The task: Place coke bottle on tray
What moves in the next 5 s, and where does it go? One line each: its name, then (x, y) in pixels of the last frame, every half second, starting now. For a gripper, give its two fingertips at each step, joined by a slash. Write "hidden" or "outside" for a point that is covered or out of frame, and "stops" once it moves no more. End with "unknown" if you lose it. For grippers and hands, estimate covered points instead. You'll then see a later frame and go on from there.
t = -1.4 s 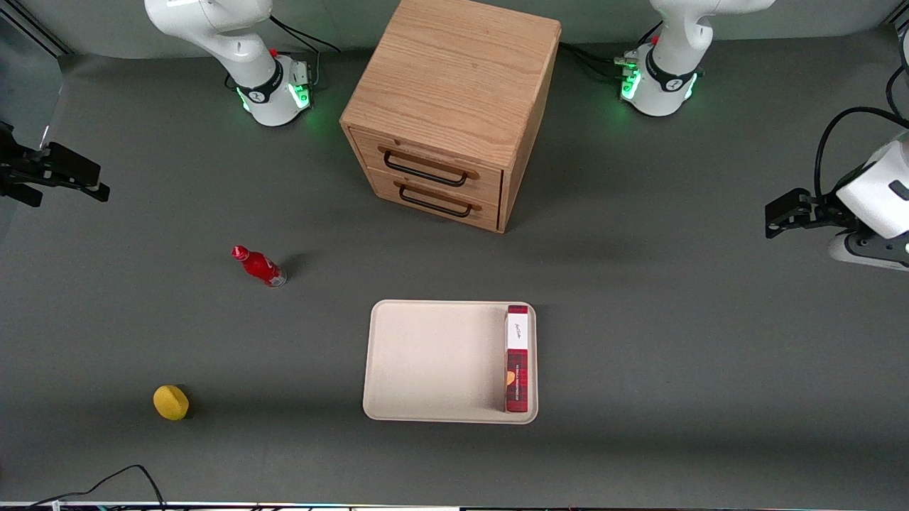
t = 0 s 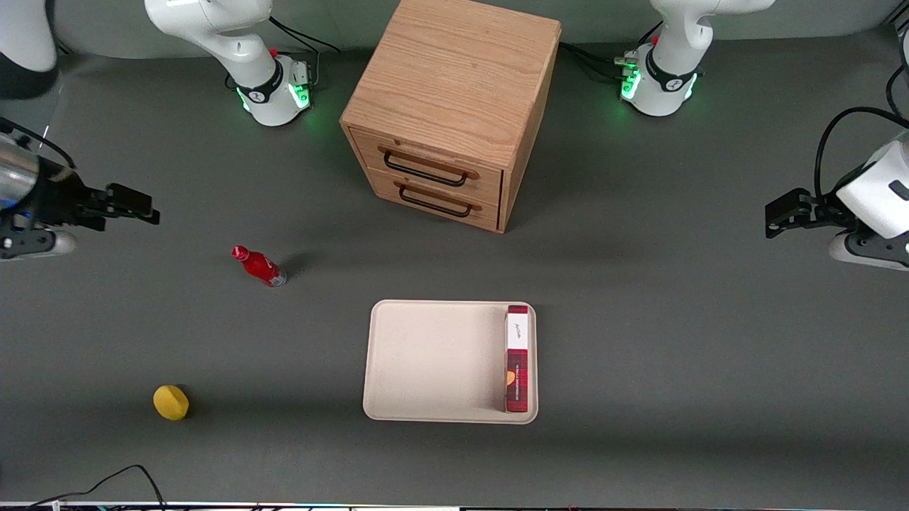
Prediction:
red coke bottle: (260, 267) (260, 267) (260, 267) (260, 267) (260, 267) (254, 265) (214, 250) (175, 235) (153, 231) (285, 320) (337, 355)
gripper: (105, 224)/(155, 218) (169, 240)/(214, 232) (200, 259)/(242, 251) (216, 260)/(256, 252) (220, 256)/(259, 248) (232, 255)/(254, 251) (230, 250)/(243, 247) (141, 206)/(159, 203) (103, 204)/(124, 200) (252, 298)/(271, 293) (356, 359)/(371, 355)

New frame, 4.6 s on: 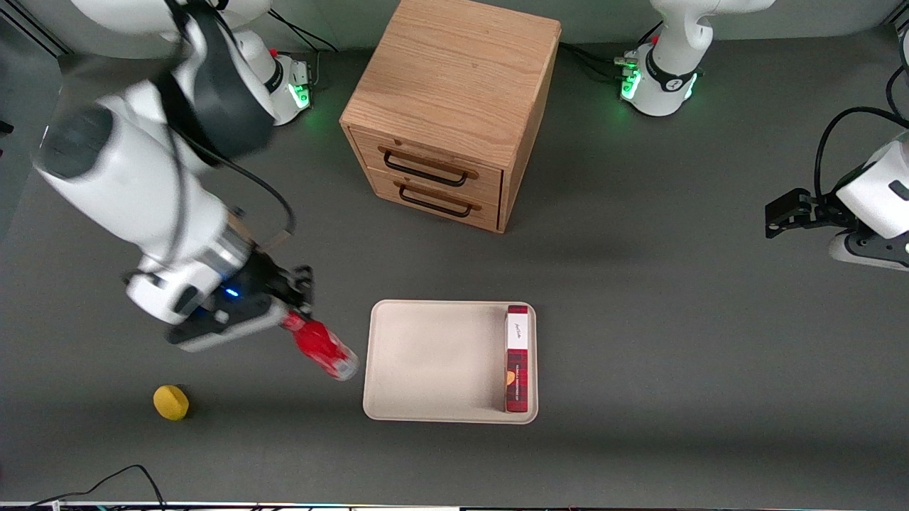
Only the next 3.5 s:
red coke bottle: (321, 345) (343, 359) (366, 373) (388, 387) stops
gripper: (291, 324)/(309, 319) (365, 363)/(380, 359) (368, 365)/(383, 361) (368, 368)/(382, 364) (357, 374)/(390, 365) (298, 345)/(348, 336) (143, 260)/(199, 254) (54, 220)/(110, 220)

